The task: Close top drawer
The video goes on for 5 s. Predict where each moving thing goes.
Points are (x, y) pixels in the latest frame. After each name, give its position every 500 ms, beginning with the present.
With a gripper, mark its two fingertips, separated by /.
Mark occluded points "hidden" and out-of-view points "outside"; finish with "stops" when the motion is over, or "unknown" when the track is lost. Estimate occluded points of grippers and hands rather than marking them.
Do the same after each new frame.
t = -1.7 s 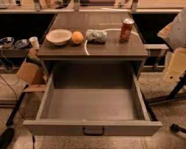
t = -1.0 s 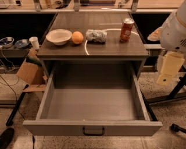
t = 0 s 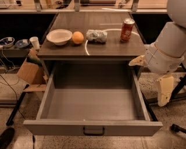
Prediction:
robot gripper with yellow fingers: (129, 64)/(161, 105) (129, 67)/(165, 106) (128, 70)/(169, 106) (126, 74)/(169, 109) (127, 85)/(174, 116) (127, 97)/(178, 123) (126, 111)/(179, 132) (122, 123)/(176, 137) (120, 123)/(172, 135) (119, 126)/(166, 135) (126, 131)/(152, 135)

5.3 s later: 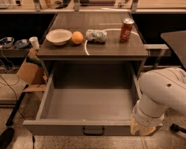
grey drawer with black handle: (93, 96) (93, 95) (93, 94) (93, 92) (93, 89) (93, 87) (93, 84) (93, 82) (93, 79) (93, 76) (93, 74)
robot gripper with yellow fingers: (133, 134)/(142, 135) (134, 132)/(137, 133) (133, 129)/(136, 130) (130, 125)/(133, 126) (127, 119)/(130, 120) (124, 114)/(127, 115) (120, 110)/(123, 111) (117, 105)/(120, 106) (117, 100)/(120, 100) (119, 93)/(122, 94) (120, 90)/(123, 91)

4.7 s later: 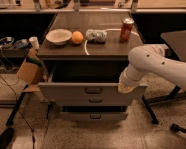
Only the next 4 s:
grey drawer with black handle: (93, 75) (93, 73) (93, 72) (93, 72) (93, 71) (93, 69) (93, 68) stops
robot gripper with yellow fingers: (120, 91)/(123, 92) (120, 89)/(123, 90) (121, 86)/(124, 88) (117, 85)/(119, 86) (112, 82)/(115, 84) (111, 80)/(113, 81) (111, 77)/(113, 79) (112, 76)/(114, 78) (114, 77)/(116, 79)

